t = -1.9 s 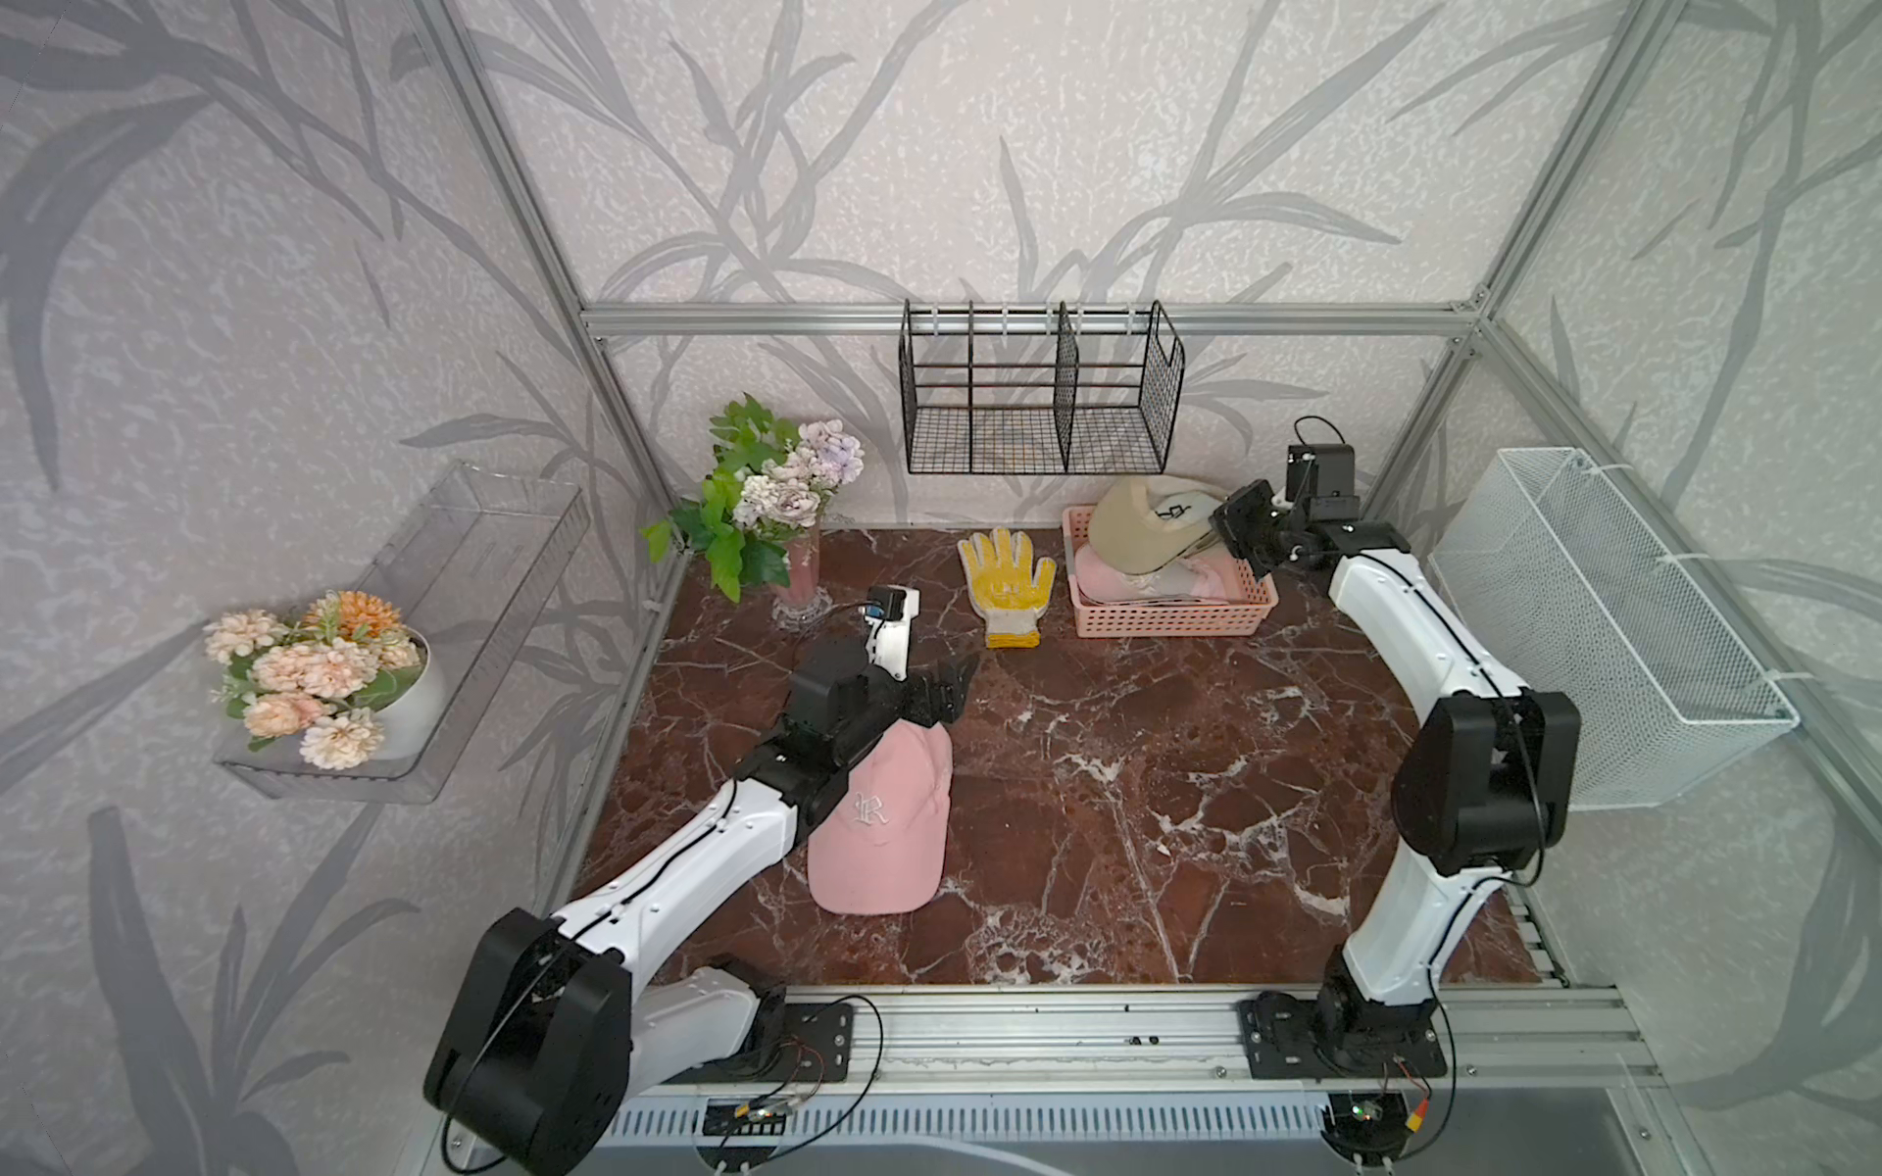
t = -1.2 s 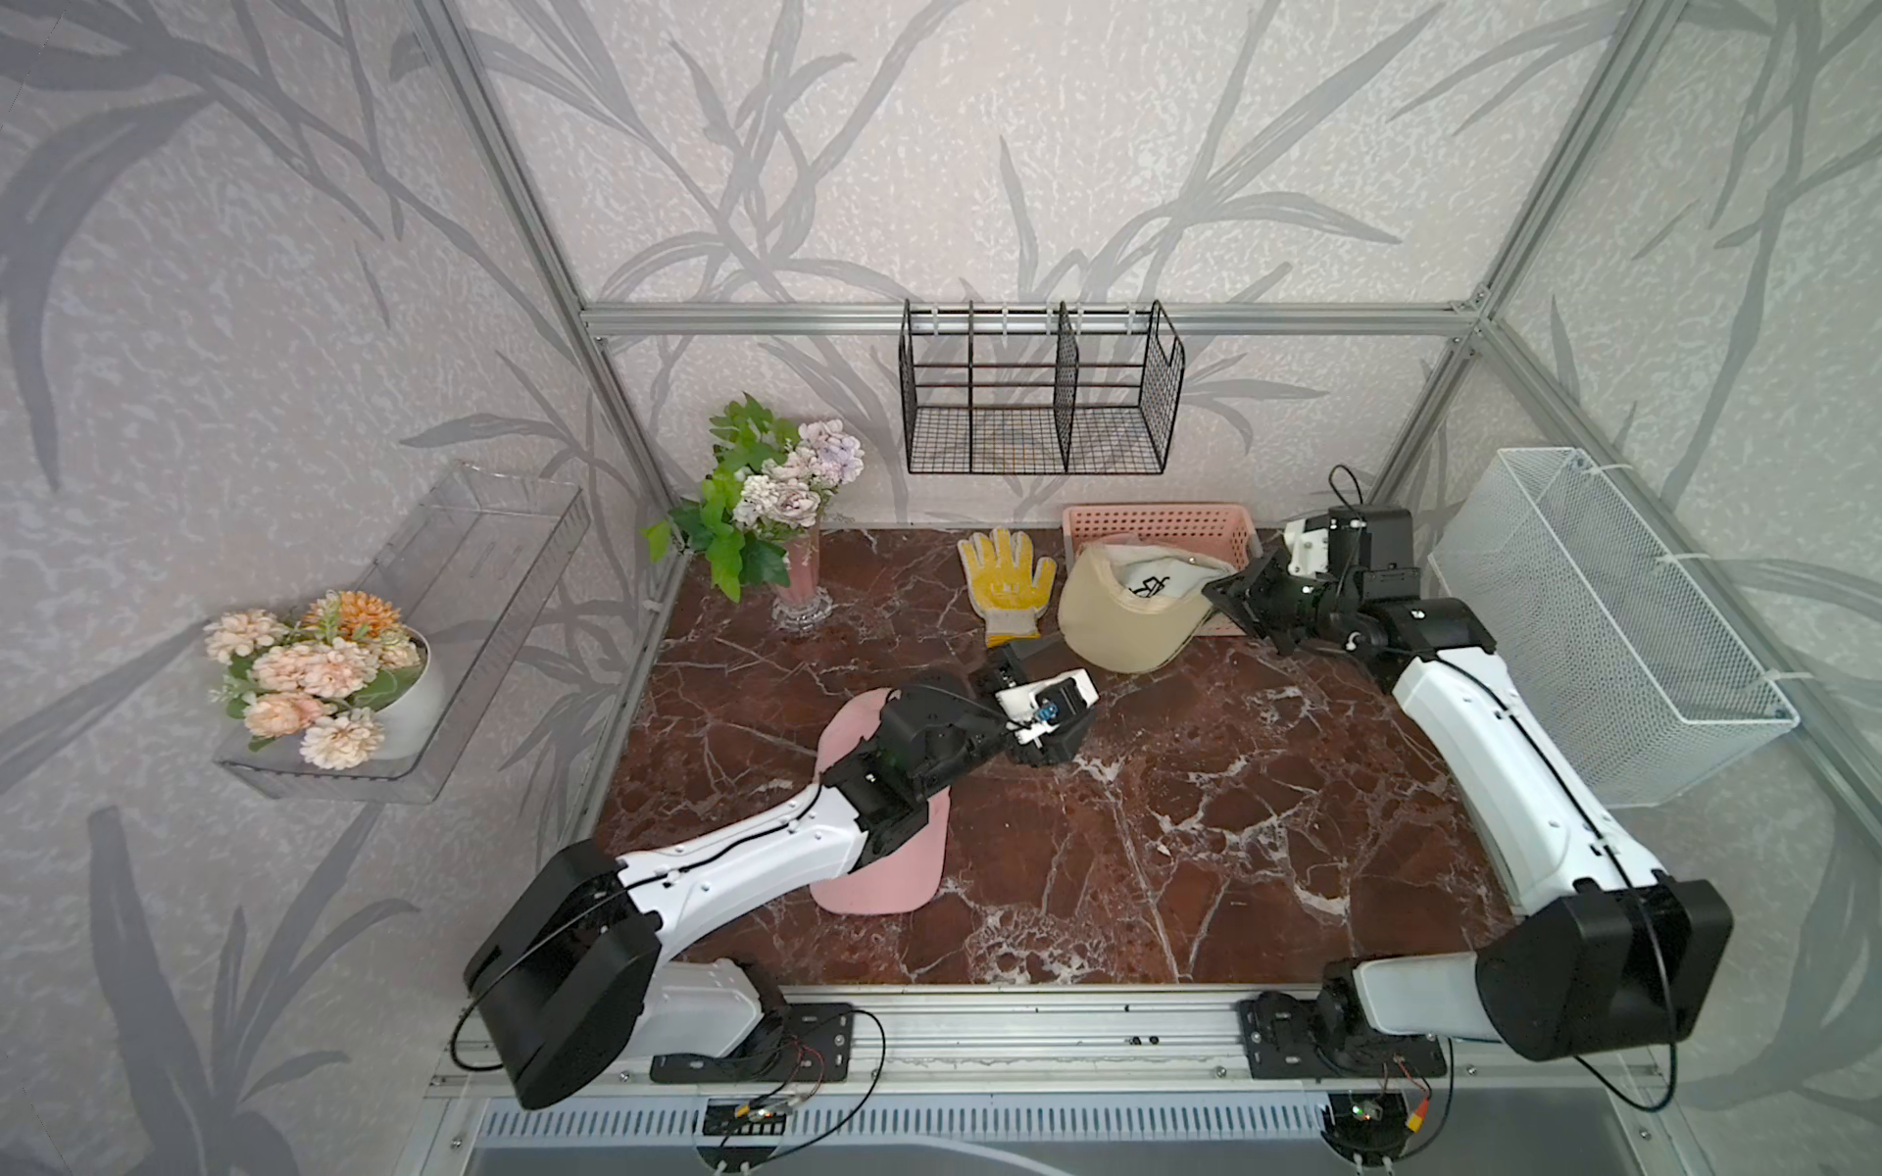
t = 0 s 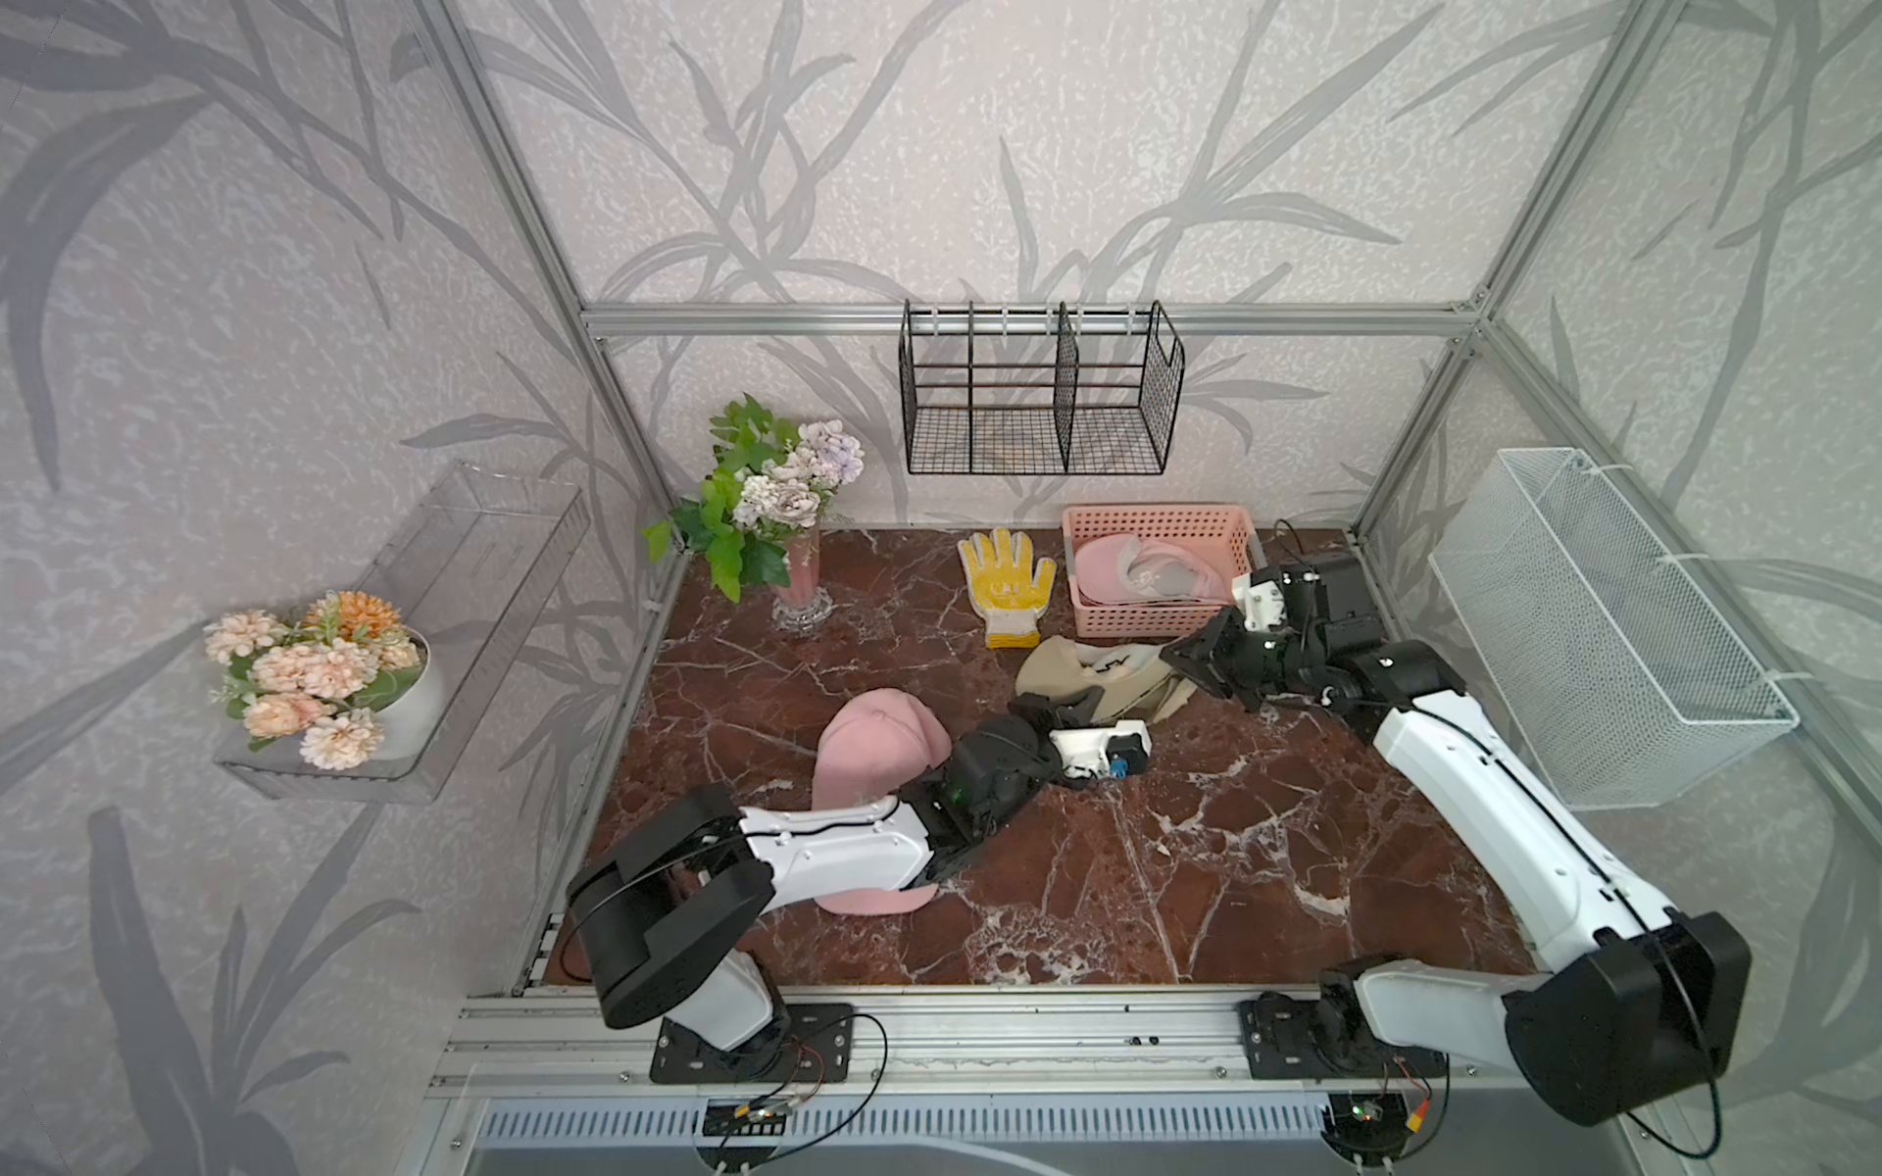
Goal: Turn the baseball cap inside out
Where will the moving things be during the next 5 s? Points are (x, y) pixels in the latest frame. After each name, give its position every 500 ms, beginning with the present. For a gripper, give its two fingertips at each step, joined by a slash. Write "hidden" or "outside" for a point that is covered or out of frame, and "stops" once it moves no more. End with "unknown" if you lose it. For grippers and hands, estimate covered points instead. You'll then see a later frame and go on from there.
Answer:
beige baseball cap: (1103, 682) (1118, 719) (1121, 721) (1109, 703) (1105, 706) (1101, 711) (1098, 717) (1090, 711) (1072, 700) (1073, 691) (1075, 669)
left gripper: (1100, 688)/(1115, 747) (1078, 715)/(1093, 740) (1069, 716)/(1073, 724) (1073, 685)/(1073, 694) (1075, 692)/(1075, 701) (1074, 699)/(1074, 707) (1069, 706)/(1069, 711) (1059, 696)/(1059, 703) (1030, 676)/(1030, 685) (1027, 671)/(1027, 678) (1026, 657)/(1026, 664)
right gripper: (1162, 650)/(1165, 659) (1163, 661)/(1171, 675) (1186, 666)/(1195, 690) (1156, 670)/(1182, 706) (1156, 679)/(1170, 711) (1150, 691)/(1156, 716) (1129, 709)/(1135, 720) (1113, 711)/(1117, 720) (1116, 709)/(1118, 717) (1140, 699)/(1143, 708) (1128, 706)/(1112, 735)

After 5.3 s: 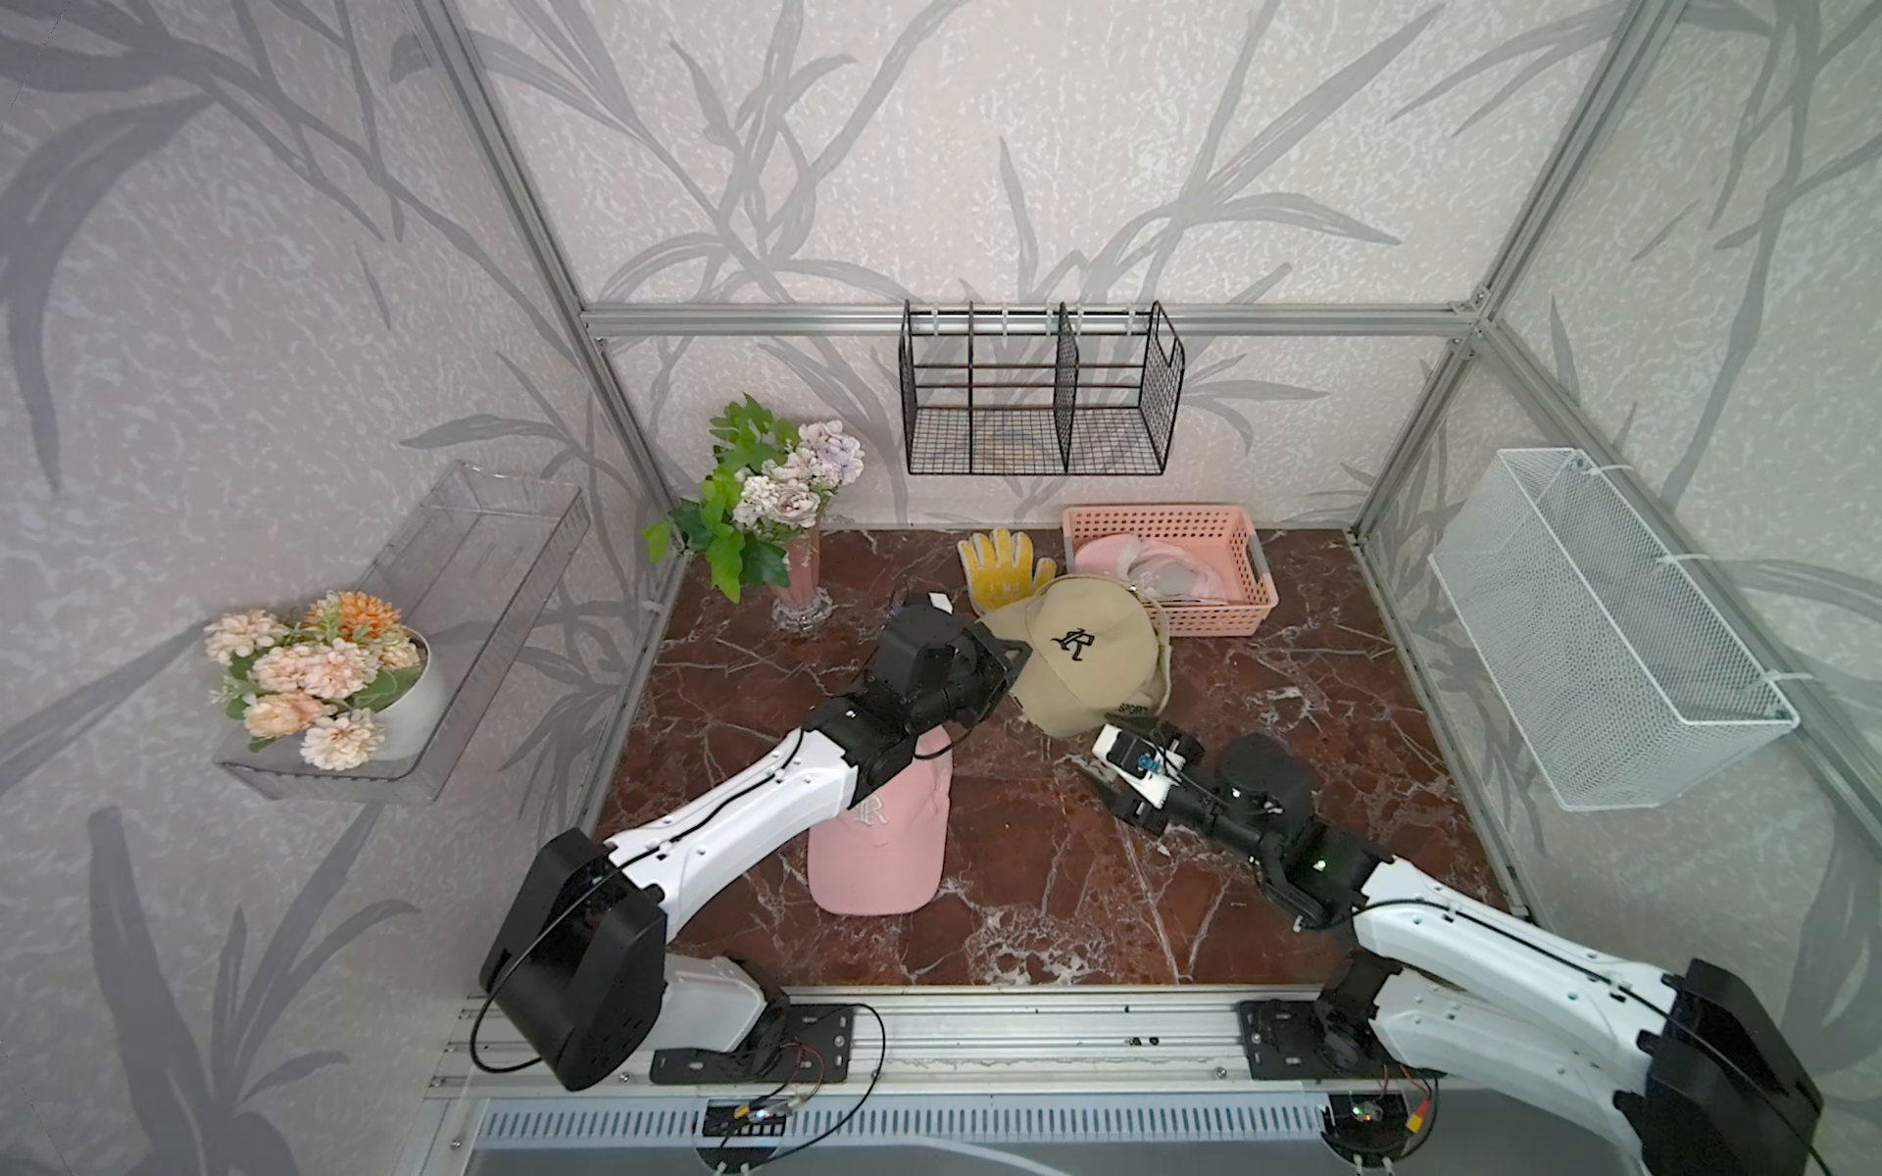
beige baseball cap: (1079, 653) (1082, 661) (1067, 667) (1089, 653) (1094, 685) (1091, 717) (1081, 706) (1073, 688) (1073, 673) (1078, 659) (1079, 658)
left gripper: (1029, 647)/(1029, 656) (1029, 653)/(1029, 661) (1047, 647)/(1047, 656) (1043, 622)/(1041, 640) (1053, 623)/(1037, 675) (1067, 665)/(1075, 698) (1055, 661)/(1062, 679) (1043, 648)/(1045, 656) stops
right gripper: (1109, 714)/(1073, 764) (1097, 694)/(1064, 753) (1067, 685)/(1035, 735) (1093, 669)/(1066, 710) (1122, 690)/(1128, 717) (1116, 713)/(1122, 727) (1108, 726)/(1114, 736) (1102, 730)/(1107, 739) (1100, 724)/(1103, 733) (1149, 667)/(1154, 678) (1169, 657)/(1172, 669)

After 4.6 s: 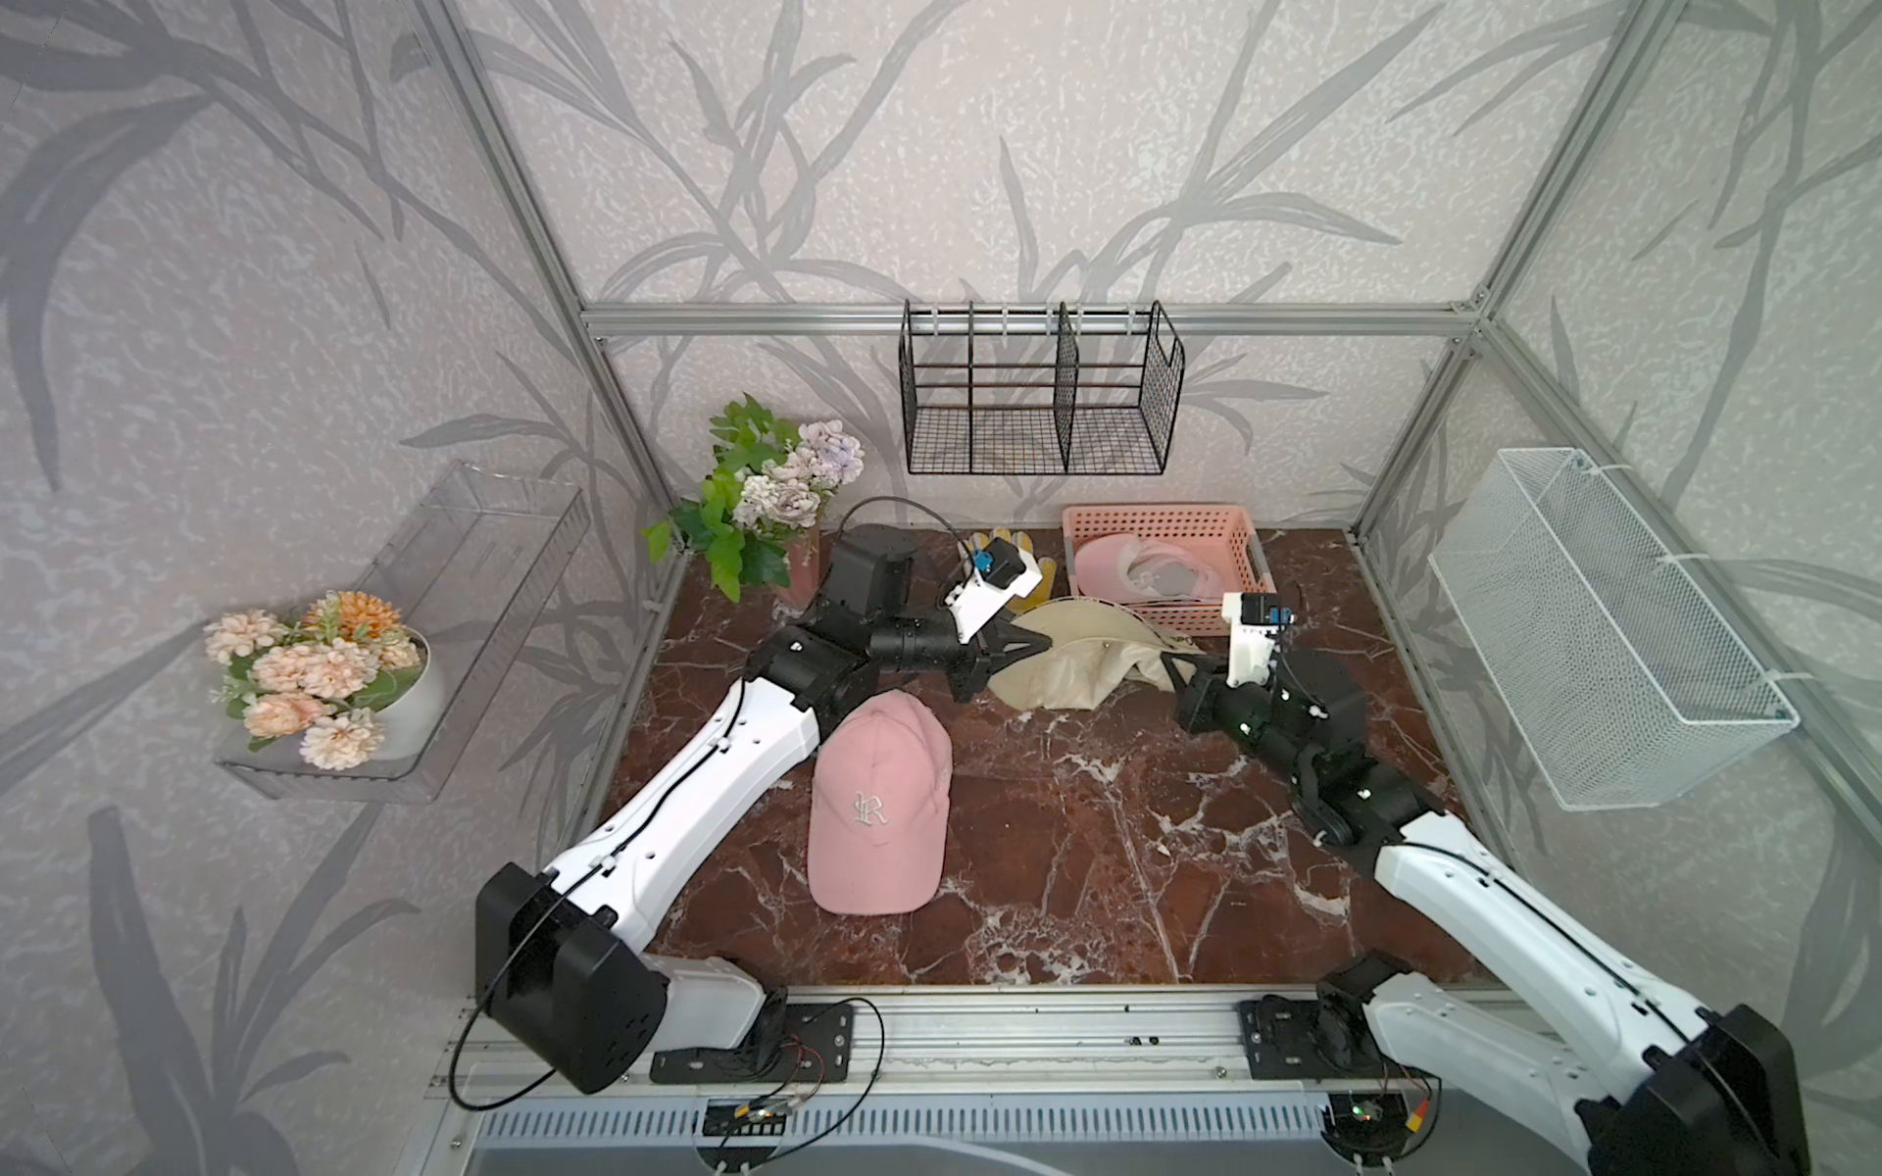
beige baseball cap: (1079, 656) (1079, 659) (1089, 646) (1085, 614) (1082, 620) (1085, 617) (1088, 632) (1094, 655) (1104, 670) stops
left gripper: (1053, 638)/(1053, 647) (1050, 641)/(1050, 650) (1042, 616)/(1042, 625) (1041, 585)/(1041, 594) (1038, 594)/(1038, 603) (1041, 594)/(1041, 603) (1048, 606)/(1048, 614) (1058, 620)/(1058, 627) (1066, 630)/(1066, 639) stops
right gripper: (1162, 653)/(1167, 664) (1170, 659)/(1173, 670) (1178, 678)/(1181, 700) (1185, 694)/(1200, 735) (1129, 711)/(1097, 759) (1100, 700)/(1070, 747) (1097, 694)/(1074, 731) (1105, 679)/(1090, 700) (1104, 653)/(1092, 671) (1115, 651)/(1103, 684) (1135, 658)/(1124, 694)

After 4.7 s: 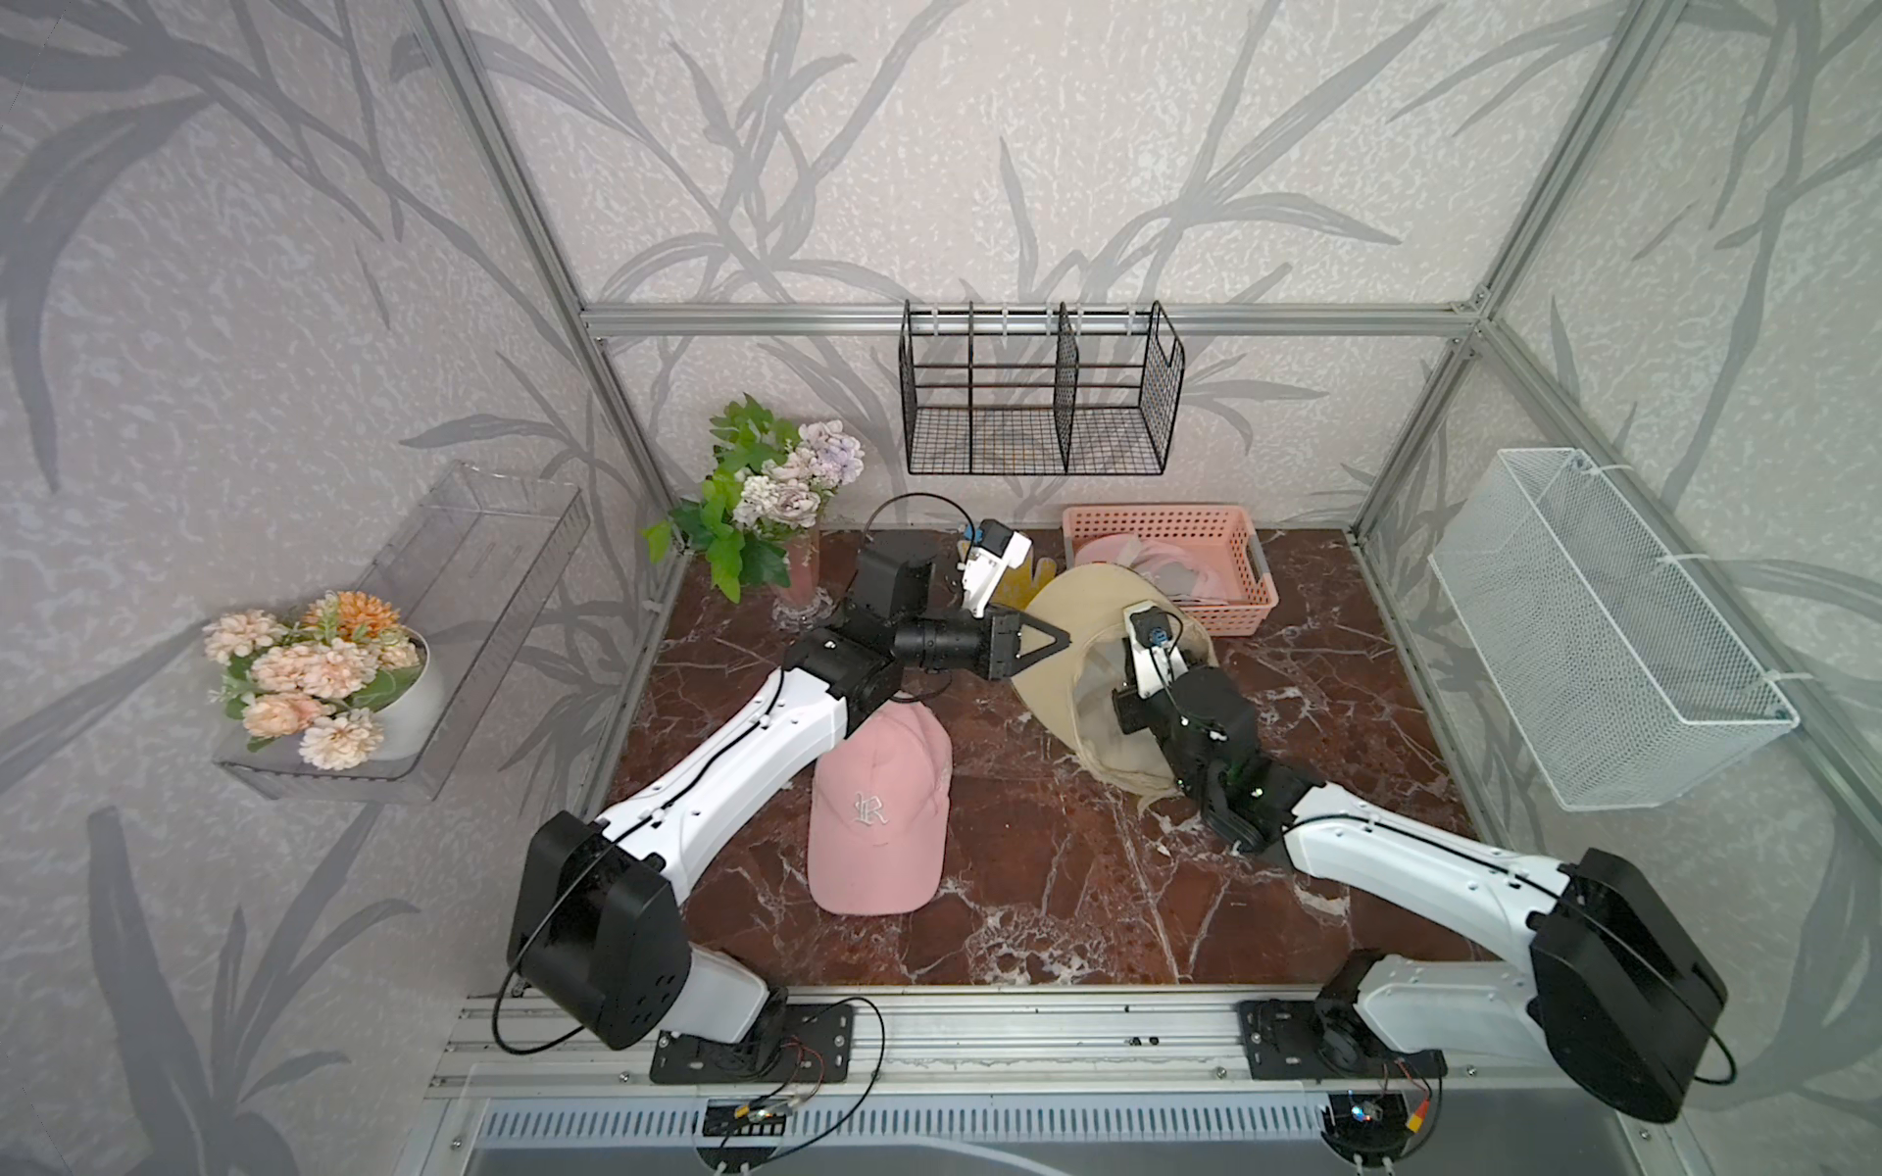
beige baseball cap: (1112, 670) (1107, 672) (1103, 673) (1101, 673) (1099, 673) (1097, 673) (1088, 662) (1080, 650) (1077, 642) (1090, 644) (1091, 653)
left gripper: (1070, 635)/(1070, 644) (1067, 634)/(1067, 642) (1064, 632)/(1064, 641) (1064, 634)/(1064, 642) (1063, 636)/(1063, 643) (1062, 638)/(1062, 644) (1049, 648)/(1053, 658) (1036, 659)/(1045, 671) (1036, 669)/(1046, 684) (1074, 676)/(1080, 694) (1076, 670)/(1088, 709)
right gripper: (1129, 650)/(1118, 688) (1138, 663)/(1128, 698) (1147, 676)/(1138, 709) (1126, 684)/(1116, 712) (1106, 692)/(1095, 716) (1085, 700)/(1073, 720) (1122, 688)/(1120, 717) (1159, 677)/(1166, 714) (1187, 666)/(1202, 710) (1179, 661)/(1194, 703) (1162, 659)/(1173, 673)

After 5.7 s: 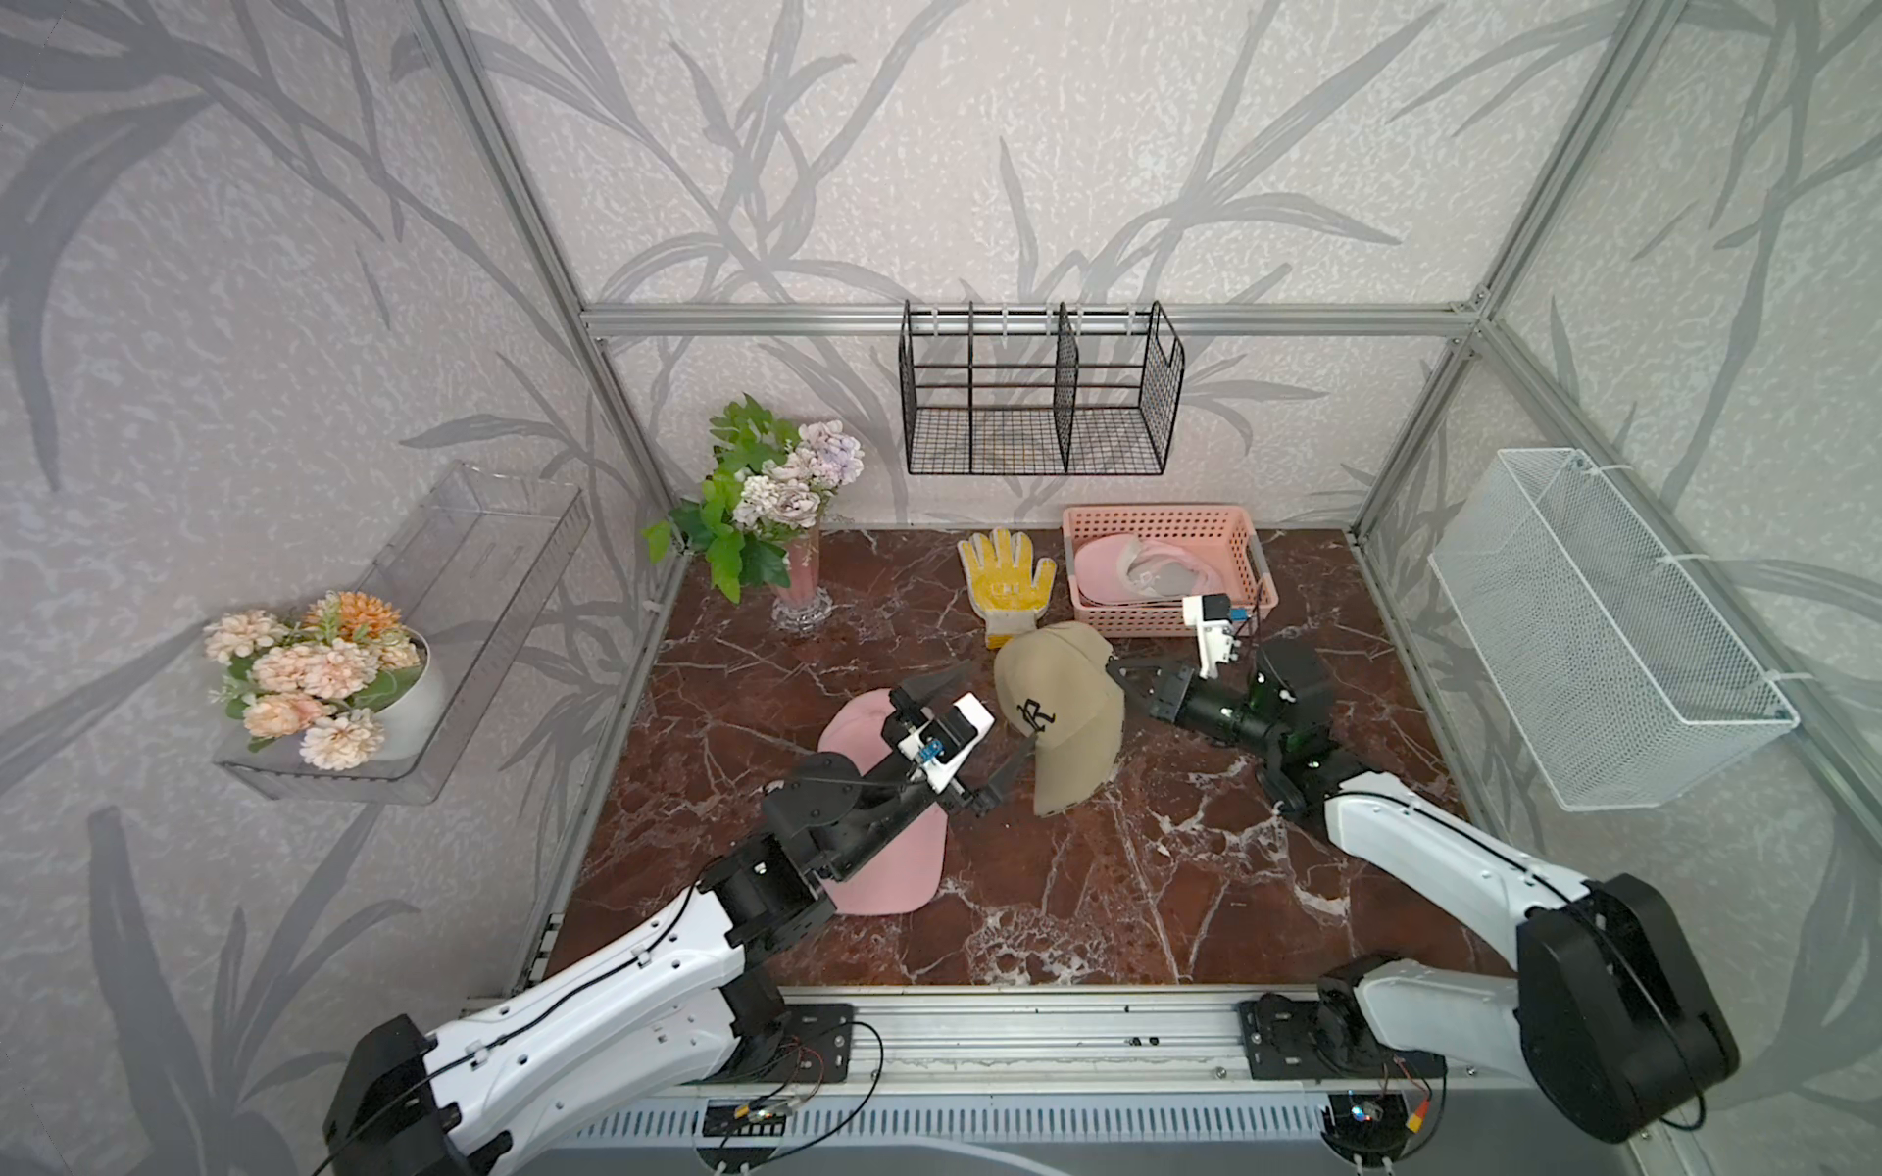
beige baseball cap: (1062, 709) (1017, 759) (1026, 791) stops
pink baseball cap with white lining: (1150, 570) (1150, 570) (1150, 570) (1150, 570) (1150, 570) (1150, 570) (1150, 570) (1150, 570) (1164, 564) (1189, 555) (1209, 567)
left gripper: (959, 670)/(1029, 756) (906, 667)/(1009, 703) (906, 667)/(1012, 703) (906, 670)/(1004, 699) (923, 681)/(981, 705) (936, 673)/(946, 703) (943, 670)/(934, 703) (946, 670)/(935, 703) (947, 673)/(943, 701) (947, 676)/(955, 699) (923, 661)/(994, 703)
right gripper: (1109, 664)/(1112, 673) (1067, 711)/(1070, 720) (1082, 753)/(1085, 761) (1084, 749)/(1090, 767) (1119, 700)/(1124, 732) (1141, 601)/(1145, 627) (1159, 544)/(1162, 567) (1163, 552)/(1167, 570) (1181, 553)/(1186, 569) (1213, 535)/(1216, 552) (1244, 541)/(1247, 556)

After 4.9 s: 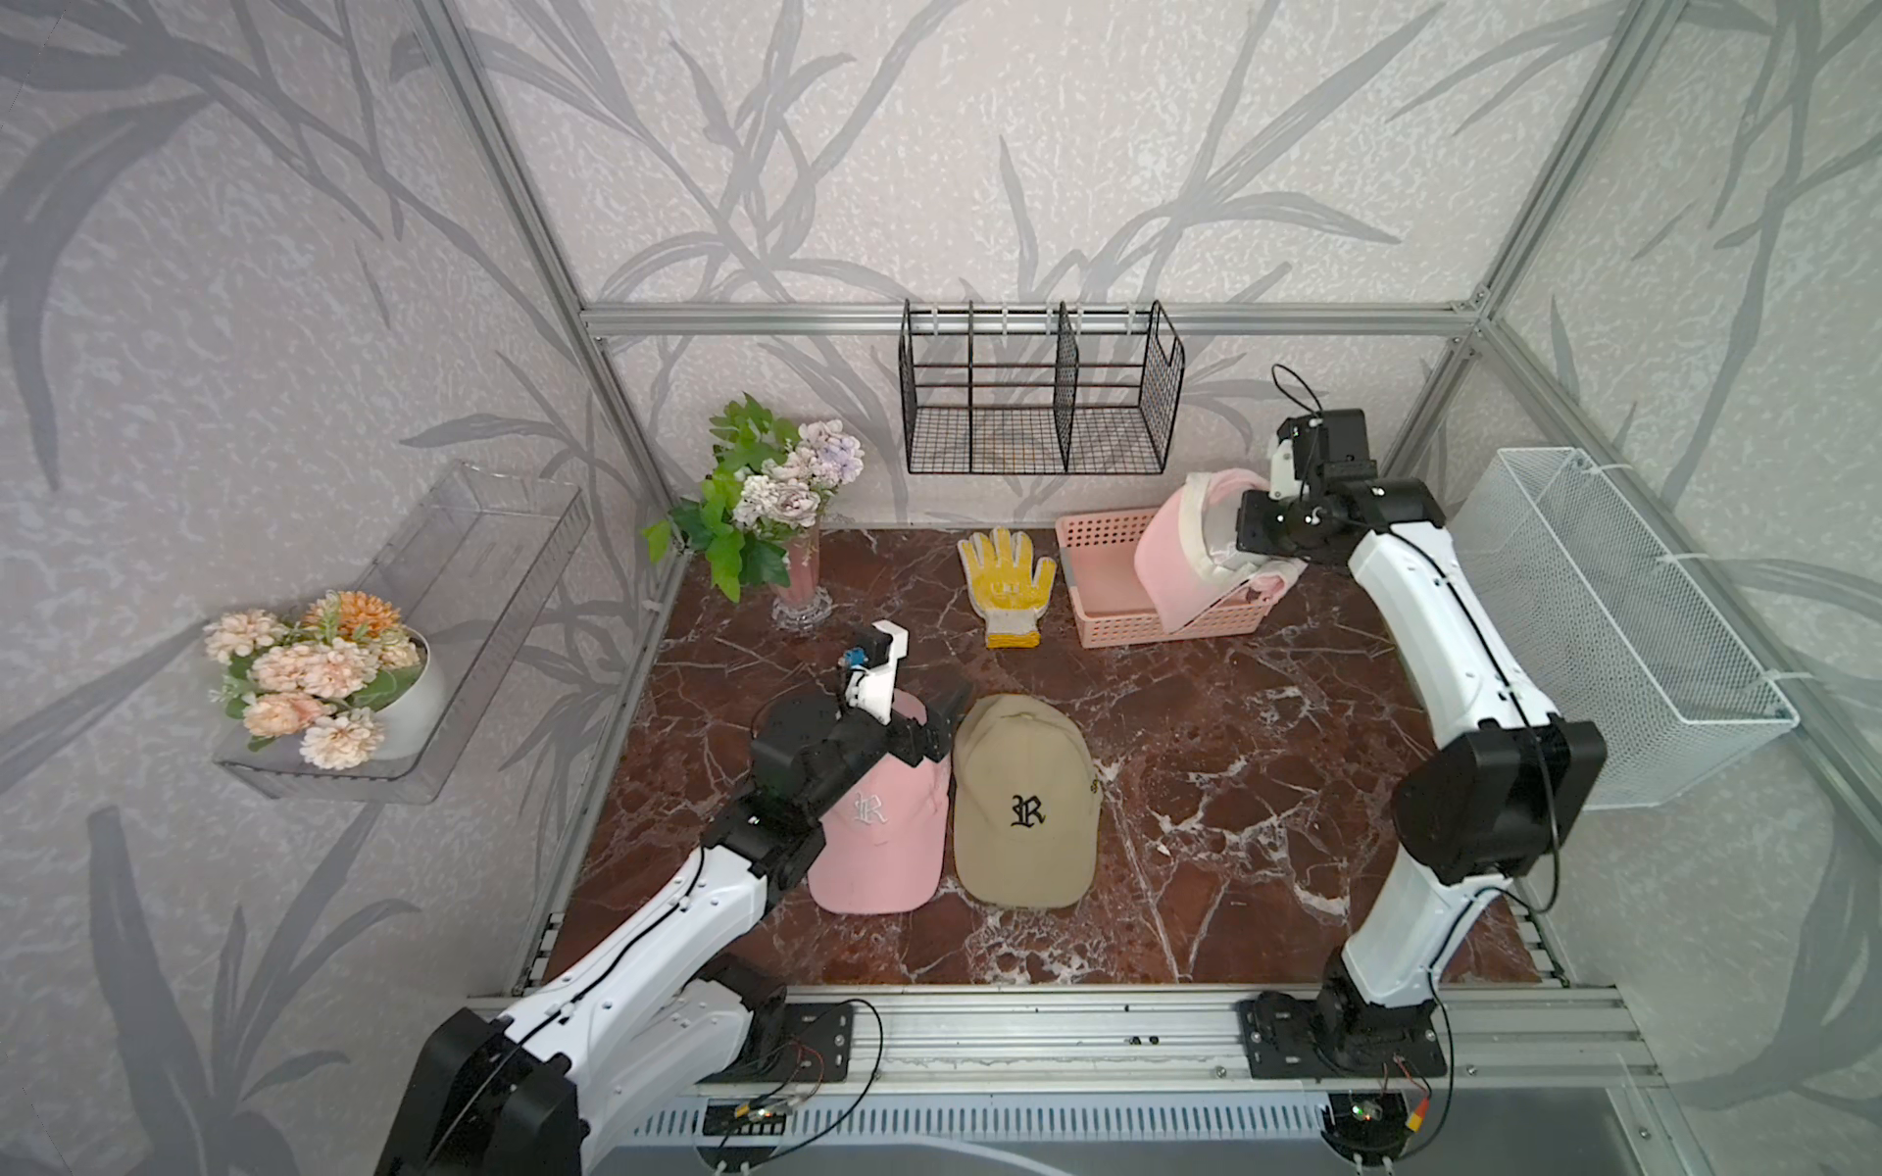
pink baseball cap with white lining: (1209, 547) (1159, 659) (1120, 688) (1136, 689) (1152, 690) (1151, 687) (1125, 676) (1112, 675) (1119, 681) (1121, 684) (1097, 657)
left gripper: (947, 679)/(965, 697) (1041, 703)/(1079, 785) (1070, 709)/(1094, 779) (1078, 706)/(1096, 754) (1086, 704)/(1098, 729) (1089, 698)/(1096, 709) (1083, 686)/(1085, 696) (1082, 682)/(1082, 691) (1094, 689)/(1094, 698) (1103, 698)/(1103, 705) (1070, 671)/(1070, 680)
right gripper: (1238, 520)/(1241, 538) (1203, 635)/(1206, 644) (1159, 661)/(1162, 670) (1178, 654)/(1183, 666) (1197, 646)/(1205, 661) (1191, 650)/(1205, 672) (1147, 672)/(1172, 706) (1115, 679)/(1144, 720) (1148, 676)/(1163, 713) (1194, 681)/(1197, 715) (1202, 682)/(1209, 715)

